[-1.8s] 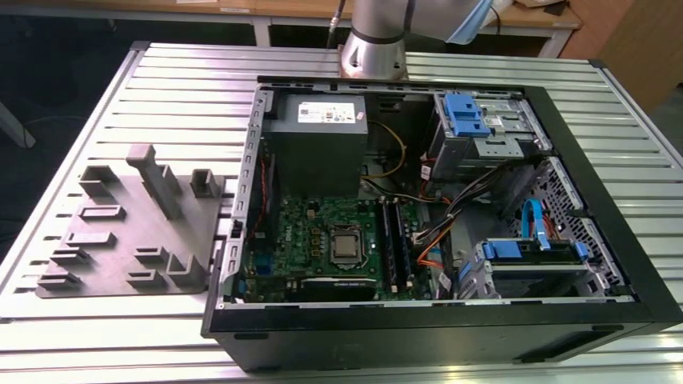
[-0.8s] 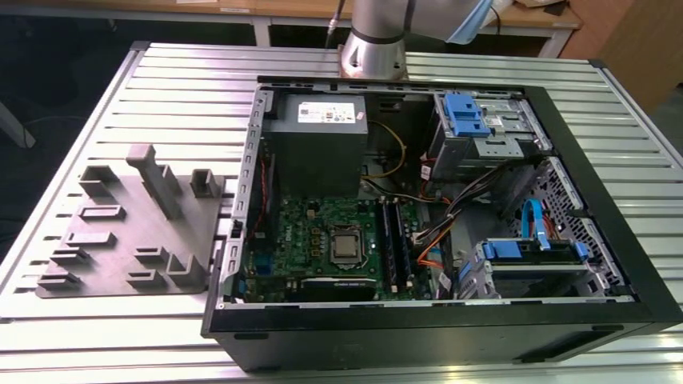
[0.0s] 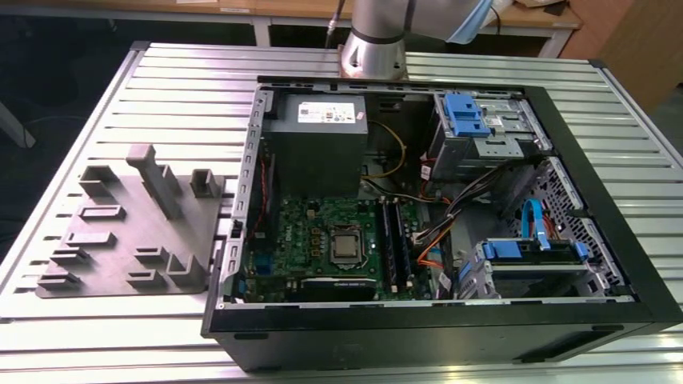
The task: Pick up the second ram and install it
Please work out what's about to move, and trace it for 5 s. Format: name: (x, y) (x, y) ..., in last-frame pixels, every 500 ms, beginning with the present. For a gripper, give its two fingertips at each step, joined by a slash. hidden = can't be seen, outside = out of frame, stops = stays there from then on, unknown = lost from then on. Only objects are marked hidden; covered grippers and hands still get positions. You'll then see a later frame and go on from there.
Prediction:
gripper: outside outside (444, 1)/(444, 1) (443, 13)/(443, 13) (441, 24)/(441, 24) (440, 35)/(440, 35) (438, 45)/(438, 45) (436, 55)/(436, 55) (434, 65)/(434, 65) (432, 74)/(432, 74) (431, 83)/(431, 83)

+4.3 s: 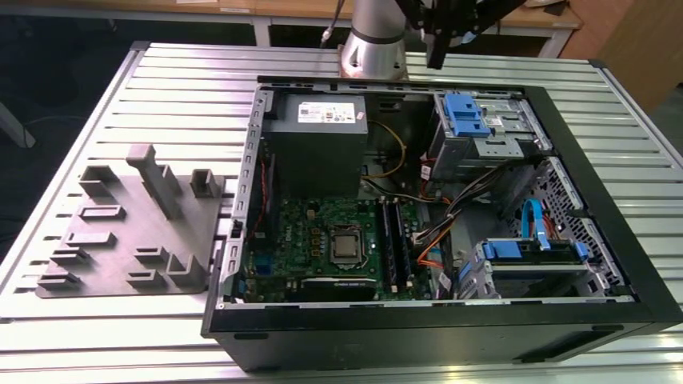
gripper: (433, 70)/(433, 70) (431, 80)/(431, 80) (430, 89)/(430, 89) (428, 99)/(428, 99) (427, 107)/(427, 107) (425, 116)/(425, 116) (423, 123)/(423, 123) (422, 130)/(422, 130) (420, 136)/(420, 136) (419, 144)/(419, 144) (418, 150)/(418, 150)

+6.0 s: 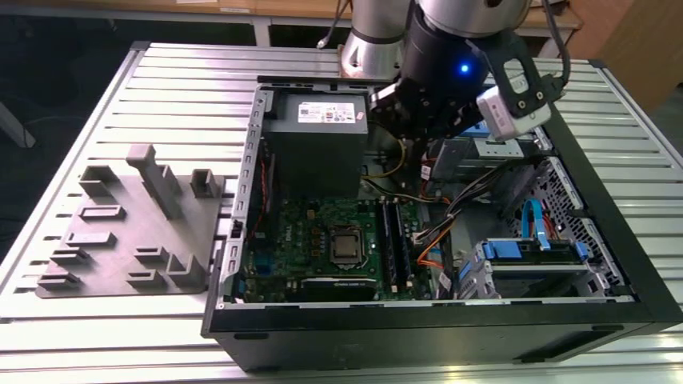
gripper: (415, 162)/(415, 162) (413, 168)/(413, 168) (411, 171)/(411, 171) (408, 175)/(408, 175) (406, 180)/(406, 180) (405, 185)/(405, 185) (404, 189)/(404, 189) (404, 194)/(404, 194) (402, 198)/(402, 198) stops

